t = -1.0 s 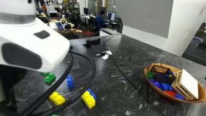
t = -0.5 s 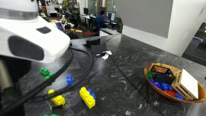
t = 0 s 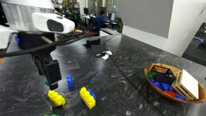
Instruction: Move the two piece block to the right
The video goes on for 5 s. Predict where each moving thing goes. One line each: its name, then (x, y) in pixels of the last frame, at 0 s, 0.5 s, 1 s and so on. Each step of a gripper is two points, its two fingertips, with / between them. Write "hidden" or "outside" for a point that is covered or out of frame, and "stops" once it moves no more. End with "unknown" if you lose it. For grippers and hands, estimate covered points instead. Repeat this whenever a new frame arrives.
gripper: (55, 88)/(44, 75) (67, 79)/(58, 70) (65, 79)/(57, 70) (62, 69)/(61, 60) (64, 68)/(63, 59) (64, 70)/(66, 61) (59, 73)/(68, 65) (57, 72)/(68, 65) (59, 74)/(71, 68) (63, 78)/(76, 73) (60, 82)/(73, 77)

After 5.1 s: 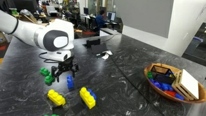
blue toy block: (70, 82) (70, 82) (67, 83) (66, 80) (62, 75) (54, 78) (45, 86) (41, 88) (31, 94) (25, 100) (25, 104)
gripper: (59, 82)/(73, 77) (58, 81)/(71, 77) (60, 82)/(68, 80) (62, 80)/(67, 78) (58, 73)/(63, 71) (48, 79)/(52, 76) (37, 90)/(39, 85) (37, 90)/(39, 85) (24, 94)/(24, 90) (20, 109)/(16, 106) (28, 107)/(19, 103)

